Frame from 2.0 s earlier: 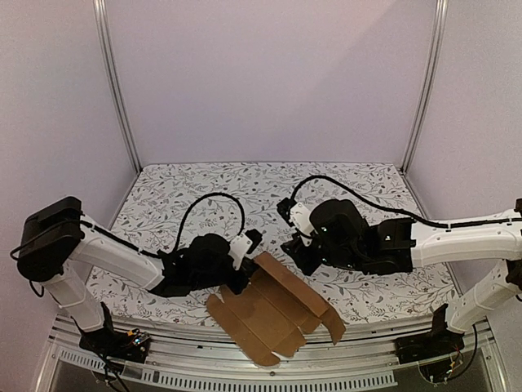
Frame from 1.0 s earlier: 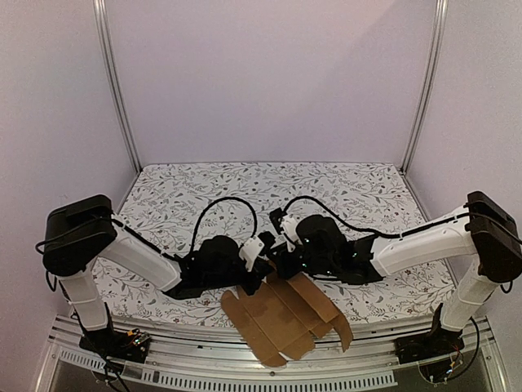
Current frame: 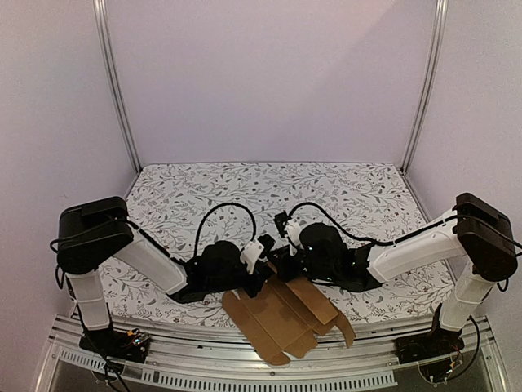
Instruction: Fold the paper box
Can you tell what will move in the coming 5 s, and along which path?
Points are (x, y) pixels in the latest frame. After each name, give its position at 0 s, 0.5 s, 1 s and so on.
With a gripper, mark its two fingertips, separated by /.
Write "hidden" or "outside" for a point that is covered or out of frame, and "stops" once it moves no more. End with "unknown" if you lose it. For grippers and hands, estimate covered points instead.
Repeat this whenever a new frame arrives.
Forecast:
brown cardboard box: (286, 309) (286, 307) (285, 301) (283, 296) (276, 293) (275, 295) (274, 296) (272, 297) (272, 296) (272, 294) (269, 291)
robot's left gripper: (274, 268)/(275, 269) (274, 268)/(275, 269) (266, 263)/(267, 263) (259, 261)/(260, 261) (244, 265)/(245, 265) (240, 269)/(241, 269) (240, 269)/(241, 269) (240, 269)/(241, 269) (239, 270)/(240, 270) (241, 270)/(242, 270) (237, 265)/(239, 265)
robot's right gripper: (267, 257)/(267, 257) (268, 256)/(269, 256) (280, 249)/(293, 243) (305, 244)/(328, 233) (326, 241)/(326, 241) (318, 254)/(318, 254) (316, 260)/(316, 260) (311, 265)/(311, 265) (303, 259)/(303, 259) stops

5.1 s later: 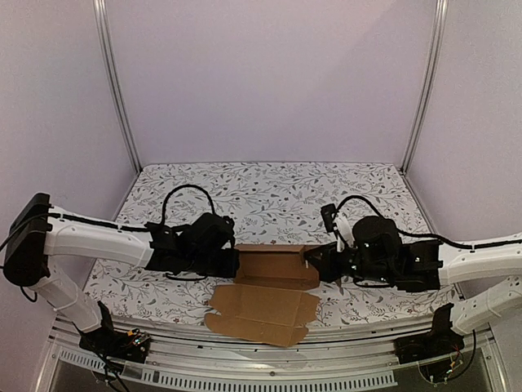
brown cardboard box: (268, 291) (261, 272) (261, 255) (260, 246) (259, 244) (260, 244) (263, 256) (262, 251) (254, 259) (247, 264) (241, 268)
robot's left gripper: (236, 264)/(237, 264) (225, 251)/(226, 251) (224, 243)/(224, 243) (227, 235)/(228, 235) (227, 237)/(227, 236) (225, 238)/(225, 237) (221, 240)/(222, 240) (223, 234)/(224, 234) (216, 230)/(217, 230) (211, 230)/(212, 230) (211, 231)/(212, 232)
robot's right gripper: (305, 255)/(305, 255) (320, 246)/(320, 246) (316, 250)/(316, 250) (307, 231)/(307, 231) (296, 219)/(296, 219) (283, 222)/(283, 222) (287, 235)/(287, 235) (309, 229)/(314, 225) (331, 251)/(336, 235) (335, 240)/(340, 223) (298, 258)/(303, 241)

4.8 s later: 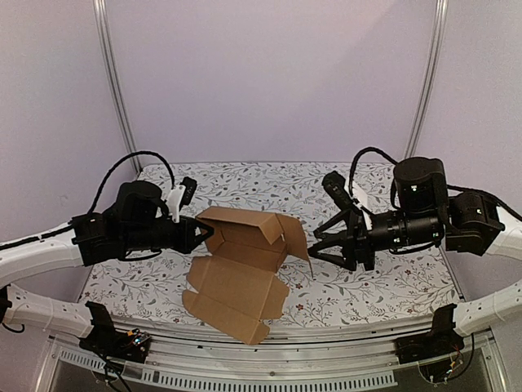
brown cardboard box: (243, 268) (237, 270) (231, 268) (227, 265) (222, 263) stops
robot's left gripper: (211, 231)/(212, 231) (210, 231)/(211, 231) (201, 235)/(202, 235) (192, 236)/(193, 236) (187, 237)/(188, 237) (182, 238)/(184, 238) (182, 240)/(183, 240) (182, 239)/(183, 239) (182, 237)/(183, 237) (183, 236)/(188, 235) (182, 239)/(194, 237)
robot's right gripper: (309, 253)/(314, 237) (281, 257)/(286, 243) (260, 251)/(268, 239) (250, 242)/(263, 232) (243, 238)/(255, 232) (241, 235)/(249, 231) (247, 230)/(248, 230) stops

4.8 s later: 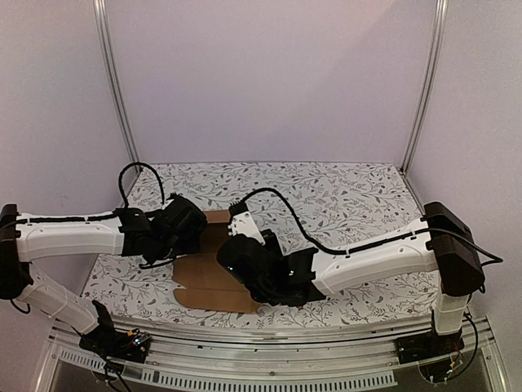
brown cardboard box: (219, 261) (220, 263) (223, 268) (230, 277) (237, 287) stops
robot's left gripper: (183, 239)/(192, 238) (174, 242)/(192, 239) (166, 249)/(186, 246) (168, 247)/(188, 246) (208, 230)/(226, 232) (253, 237)/(254, 237) (263, 241)/(263, 241) stops
robot's right gripper: (246, 232)/(246, 232) (246, 228)/(246, 227) (253, 237)/(254, 237) (264, 248)/(265, 248) (262, 257)/(263, 256) (263, 255)/(264, 254) (263, 256)/(263, 255) (258, 259)/(266, 255) (259, 250)/(262, 249) (259, 250)/(263, 248) (261, 252)/(269, 249)

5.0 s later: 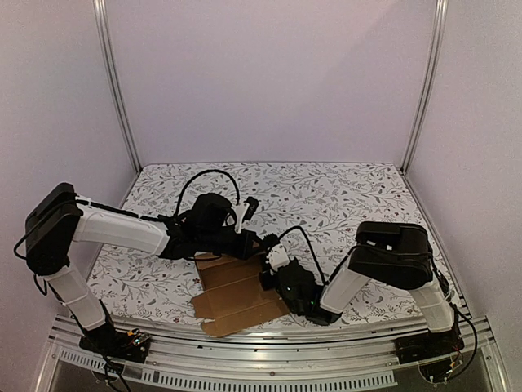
robot's left gripper: (264, 245)/(264, 245) (264, 244)/(264, 244) (264, 244)/(264, 244) (264, 245)/(264, 245) (264, 245)/(264, 245) (264, 245)/(264, 245) (264, 245)/(264, 245) (264, 245)/(264, 245) (264, 245)/(264, 245) (246, 235)/(254, 237) (200, 231)/(216, 232)
robot's right gripper: (261, 252)/(269, 249) (263, 246)/(263, 246) (259, 249)/(268, 245) (262, 256)/(272, 252) (261, 260)/(270, 256) (262, 257)/(263, 257) (260, 259)/(265, 256) (260, 251)/(266, 249) (263, 250)/(263, 250) (263, 251)/(264, 251) (273, 248)/(274, 248)

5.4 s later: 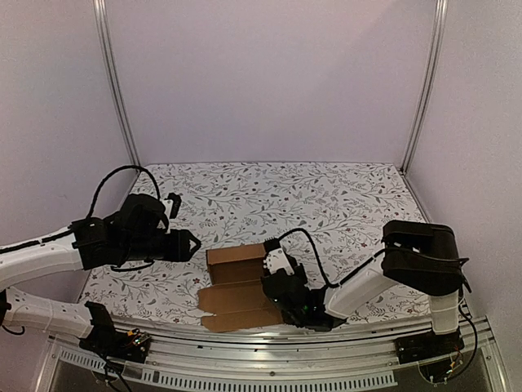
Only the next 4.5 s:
robot's left gripper: (184, 243)/(200, 244) (185, 237)/(203, 239) (203, 236)/(220, 239) (209, 240)/(226, 244) (211, 241)/(228, 245) (212, 242)/(229, 246) (213, 242)/(229, 246) (210, 235)/(227, 239) stops
robot's right gripper: (270, 257)/(282, 253) (270, 263)/(298, 250) (290, 282)/(321, 271) (295, 301)/(315, 301) (287, 309)/(302, 313) (288, 309)/(297, 312) (293, 309)/(293, 309) (298, 297)/(298, 297) (301, 292)/(317, 289) (289, 308)/(307, 309)

